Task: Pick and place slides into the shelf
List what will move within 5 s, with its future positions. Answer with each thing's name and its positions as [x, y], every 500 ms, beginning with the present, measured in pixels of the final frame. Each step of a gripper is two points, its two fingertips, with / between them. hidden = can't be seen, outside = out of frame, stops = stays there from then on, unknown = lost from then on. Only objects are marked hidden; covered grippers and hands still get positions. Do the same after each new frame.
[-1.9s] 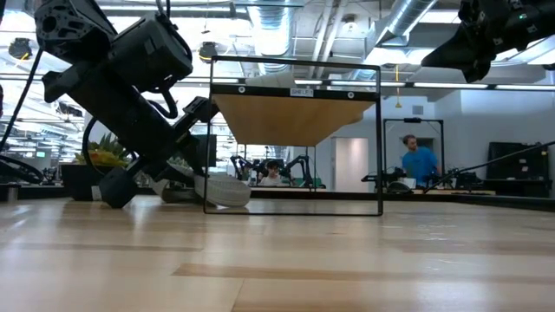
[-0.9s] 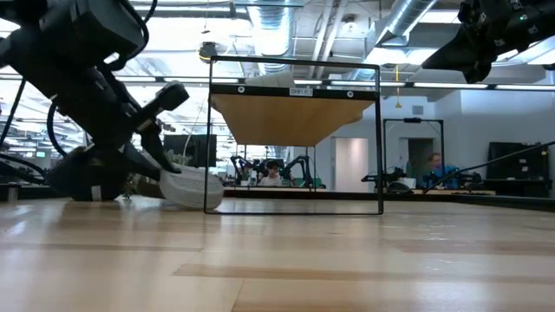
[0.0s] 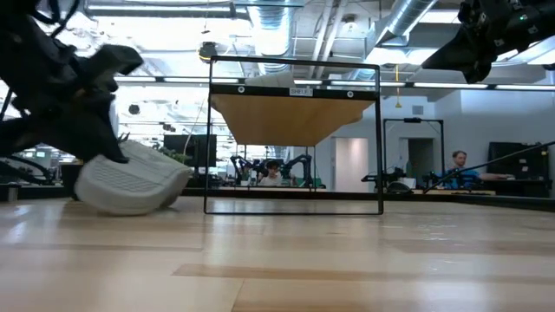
white slide sandal: [133, 178] [92, 170] [74, 114] hidden hidden hidden hidden hidden hidden hidden hidden
robot's left gripper: [115, 172]/[118, 170] [76, 158]/[79, 155] [72, 103]/[73, 99] outside outside outside outside outside outside outside outside
robot's right gripper: [422, 66]/[422, 66] [424, 70]/[424, 70] [424, 70]/[424, 70] [421, 66]/[421, 66] [415, 13]/[415, 13] [415, 5]/[415, 5] [415, 8]/[415, 8] [415, 10]/[415, 10] [416, 4]/[416, 4] [402, 4]/[402, 4] outside

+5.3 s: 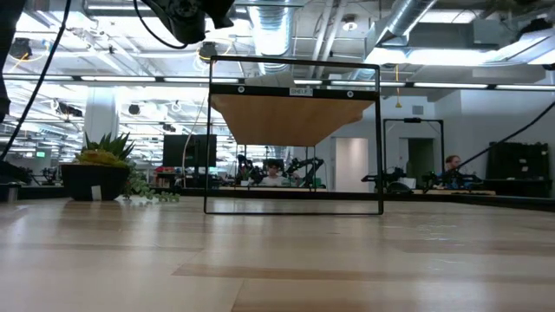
white slide sandal: hidden hidden hidden hidden hidden hidden hidden hidden [327, 12] [323, 5] [311, 20]

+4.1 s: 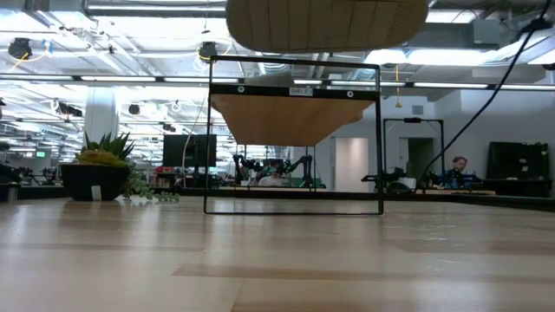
white slide sandal: [327, 12] [323, 3] [307, 25] [290, 50] [290, 53] [286, 60] [282, 65] stops
black metal shelf with wooden board: [294, 135] [294, 135] [294, 135] [294, 135] [294, 135] [288, 136] [281, 137] [277, 137] stops
robot's right gripper: outside outside outside [281, 23]/[281, 23] [281, 34]/[281, 34] [279, 43]/[279, 43] [277, 54]/[272, 50] [276, 52]/[270, 46] [274, 50]/[268, 45] [281, 61]/[267, 49] [291, 63]/[274, 48]

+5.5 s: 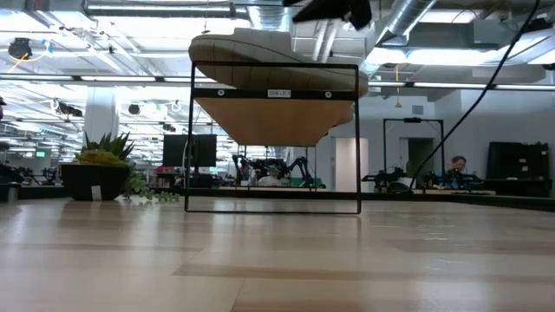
robot's right gripper: [294, 21]/[285, 5] outside outside outside/[396, 5] [367, 55]/[367, 55] [357, 91]/[357, 91] [341, 100]/[341, 100] [336, 112]/[336, 112] stops

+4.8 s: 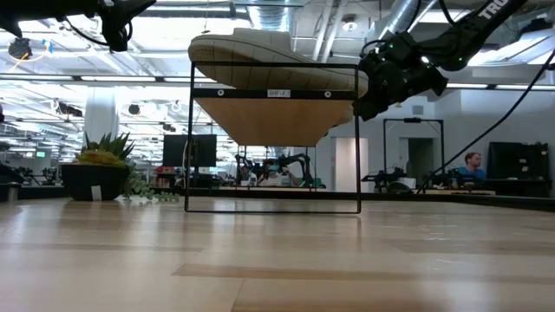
robot's left gripper: outside outside outside [156, 4]/outside [156, 34]/[149, 6] [151, 58]/[146, 31] [151, 59]/[147, 33] [151, 59]/[147, 32] [150, 61]/[146, 35] [151, 78]/[147, 53] [184, 93]/[183, 81]
robot's right gripper: [335, 111]/[335, 111] [319, 114]/[319, 114] [319, 100]/[319, 100] [349, 89]/[349, 89] [360, 100]/[360, 100] [362, 100]/[362, 100] [352, 107]/[352, 107] [342, 112]/[342, 112] [351, 114]/[351, 114] [366, 91]/[366, 91] [384, 71]/[384, 71]

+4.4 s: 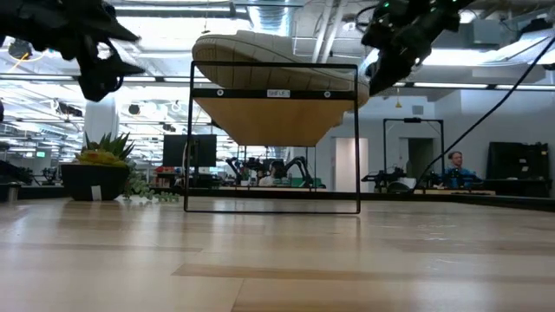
robot's left gripper: [145, 69]/[139, 42] [178, 97]/[178, 84] [192, 92]/[192, 88] [205, 93]/[205, 93] [207, 103]/[207, 103] [206, 103]/[206, 103] [208, 98]/[208, 98] [209, 97]/[209, 97] [179, 108]/[179, 108] [155, 5]/[155, 5] [173, 45]/[173, 45]
robot's right gripper: [363, 98]/[363, 98] [380, 74]/[380, 74] [387, 72]/[387, 72] [387, 72]/[387, 72] [388, 72]/[388, 72] [389, 73]/[389, 73] [389, 73]/[389, 73] [388, 71]/[388, 71] [388, 71]/[388, 71] [375, 27]/[375, 27] outside

